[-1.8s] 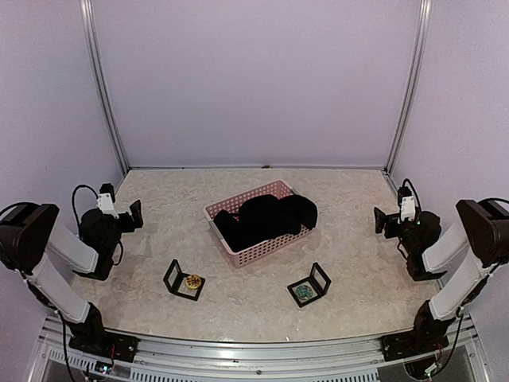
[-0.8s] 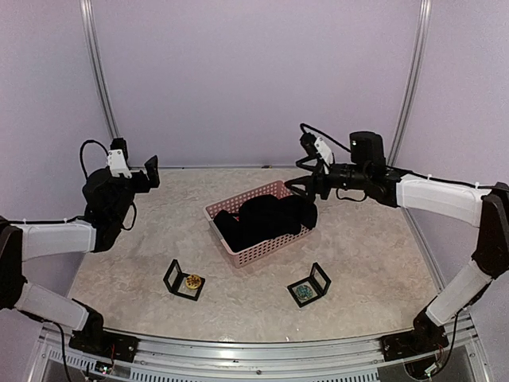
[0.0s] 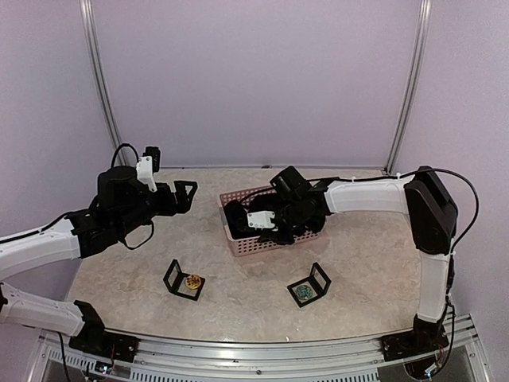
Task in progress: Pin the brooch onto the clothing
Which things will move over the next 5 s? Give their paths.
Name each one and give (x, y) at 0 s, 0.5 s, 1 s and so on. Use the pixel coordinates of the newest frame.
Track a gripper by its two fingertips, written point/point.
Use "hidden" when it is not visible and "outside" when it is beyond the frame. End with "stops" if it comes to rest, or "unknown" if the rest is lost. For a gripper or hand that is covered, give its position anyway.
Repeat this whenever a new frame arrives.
pink plastic basket: (270, 219) (350, 204) (384, 197) stops
black T-shirt with flower pins: (275, 215) (350, 198) (382, 191) stops
black display case with gold brooch: (183, 281) (183, 281) (183, 281) (183, 281) (185, 281) (176, 246) (138, 230) (117, 226) stops
robot's left gripper: (167, 186)/(196, 184) (165, 210)/(193, 210) (164, 243)/(192, 243) (165, 262)/(184, 263) (174, 270)/(177, 270) (163, 234)/(165, 234) (128, 208)/(130, 208) (105, 222)/(108, 222) (94, 218)/(113, 213) (103, 188)/(125, 183) (113, 184)/(136, 181)
robot's right gripper: (260, 240)/(260, 237) (333, 183)/(335, 182) (336, 183)/(358, 176) (300, 246)/(321, 235) (306, 280)/(329, 270) (306, 275)/(329, 264) (305, 265)/(327, 250) (309, 268)/(331, 253) (314, 271)/(326, 264) (319, 270)/(321, 269) (317, 269)/(322, 266)

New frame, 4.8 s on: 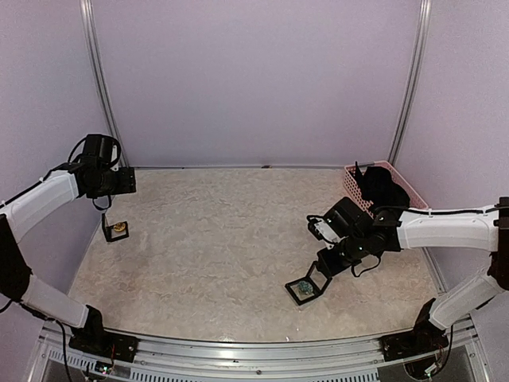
black T-shirt with flower pins: (383, 191) (383, 191) (383, 191) (383, 191) (383, 191) (383, 191) (383, 191) (383, 191) (383, 191) (383, 187) (344, 157)
black hinged display case: (309, 284) (314, 281) (324, 273) (349, 258) (374, 245) (390, 246) (396, 257) stops
round teal brooch with white back: (305, 287) (311, 284) (322, 276) (346, 260) (370, 247) (387, 249) (392, 260) stops
robot's left gripper: (113, 185)/(135, 182) (113, 184)/(135, 181) (114, 183)/(137, 181) (142, 180)/(163, 180) (151, 186)/(171, 186) (149, 187)/(169, 186) (147, 187)/(166, 185) (147, 186)/(168, 184) (151, 184)/(173, 184) (159, 182)/(181, 183) (149, 172)/(172, 172)
robot's right gripper: (318, 268)/(320, 267) (317, 273)/(321, 271) (332, 261)/(334, 260) (361, 239)/(363, 238) (381, 233)/(383, 232) (399, 231)/(401, 230) (402, 246)/(406, 243) (392, 232)/(407, 223) (378, 183)/(397, 184) (379, 187)/(379, 187) (322, 50)/(322, 50)

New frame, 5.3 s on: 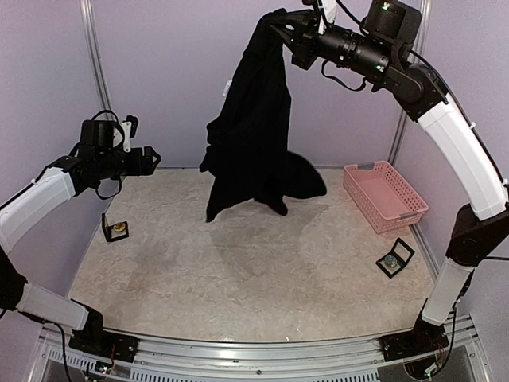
black T-shirt with flower pins: (256, 139) (220, 249) (237, 248) (237, 247) (237, 244) (249, 213) (261, 224) (267, 227) (270, 228) (270, 218) (276, 152)
robot's left gripper: (136, 159)/(159, 158) (148, 164)/(172, 166) (178, 209)/(197, 217) (169, 215)/(189, 220) (165, 209)/(185, 213) (189, 204)/(207, 217) (208, 255)/(222, 274) (207, 273)/(219, 293) (197, 276)/(208, 289) (180, 217)/(180, 217) (129, 87)/(130, 87)
robot's right gripper: (265, 22)/(265, 22) (270, 152)/(270, 152) (305, 179)/(321, 177) (234, 310)/(241, 288) (244, 304)/(244, 304) (320, 101)/(320, 101) (329, 123)/(329, 123) (331, 125)/(331, 125) (331, 130)/(331, 130) (347, 113)/(347, 113) (411, 29)/(411, 29)

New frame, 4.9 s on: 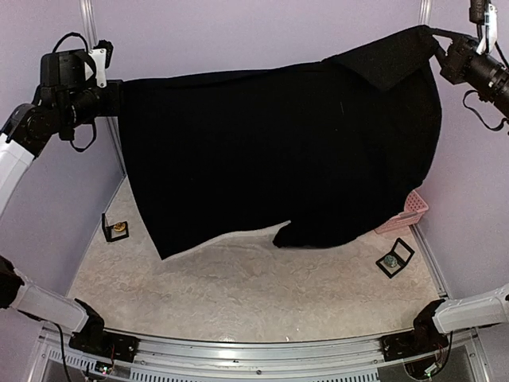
black T-shirt with flower pins: (277, 147) (274, 187) (251, 88) (256, 201) (254, 221) (252, 239) (251, 243) stops
robot's left gripper: (123, 92)/(123, 92) (157, 83)/(157, 83) (130, 54)/(130, 54) (159, 208)/(159, 209) (148, 237)/(148, 237) (123, 243)/(139, 235) (158, 207)/(168, 205) (172, 224)/(180, 222) (181, 196)/(199, 196) (187, 193)/(206, 194) (188, 194)/(207, 195)
robot's right gripper: (418, 32)/(418, 32) (352, 64)/(352, 64) (377, 22)/(377, 22) (327, 225)/(327, 225) (340, 287)/(340, 287) (339, 307)/(352, 304) (319, 205)/(324, 205) (323, 215)/(324, 215) (354, 229)/(368, 226) (362, 253)/(386, 257) (374, 252)/(397, 259)

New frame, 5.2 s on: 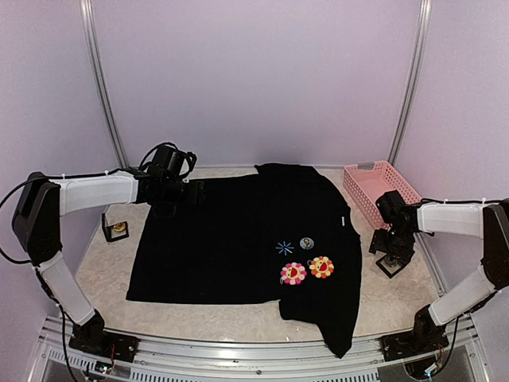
round teal brooch with white back: (391, 261) (389, 260) (387, 258) (388, 252) (383, 237) (287, 189) (268, 199) (264, 191) (263, 188) stops
robot's left gripper: (188, 194)/(207, 195) (188, 194)/(207, 196) (188, 196)/(207, 197) (188, 196)/(206, 197) (189, 196)/(207, 198) (227, 172)/(236, 183) (252, 186)/(251, 204) (260, 197)/(261, 199) (260, 192)/(260, 193) stops
robot's right gripper: (376, 251)/(398, 258) (377, 255)/(392, 260) (380, 255)/(388, 258) (388, 253)/(389, 254) (381, 239)/(381, 239) (289, 185)/(289, 185) (271, 195)/(271, 195) (267, 186)/(267, 186) (267, 186)/(267, 186) (268, 204)/(269, 182) (264, 191)/(266, 179)

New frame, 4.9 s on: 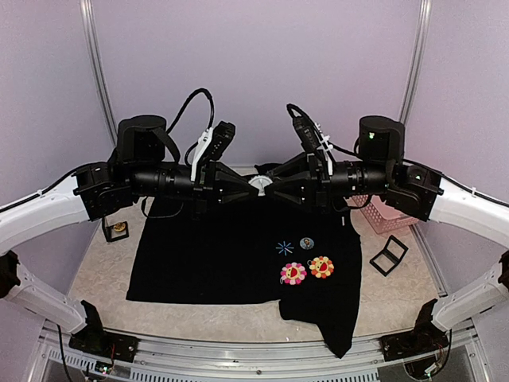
robot's left gripper: (258, 190)/(258, 190) (257, 191)/(257, 191) (254, 190)/(255, 190) (257, 196)/(257, 196) (257, 196)/(257, 196) (250, 188)/(252, 199) (251, 182)/(251, 182) (251, 185)/(251, 185) (251, 187)/(251, 187) stops
robot's right gripper: (265, 191)/(266, 178) (263, 188)/(264, 182) (260, 186)/(264, 177) (266, 190)/(266, 182) (268, 190)/(268, 189) (268, 186)/(268, 186) (268, 185)/(268, 185) (265, 191)/(265, 178) (261, 192)/(261, 183) (260, 189)/(261, 185) (262, 204)/(261, 187)

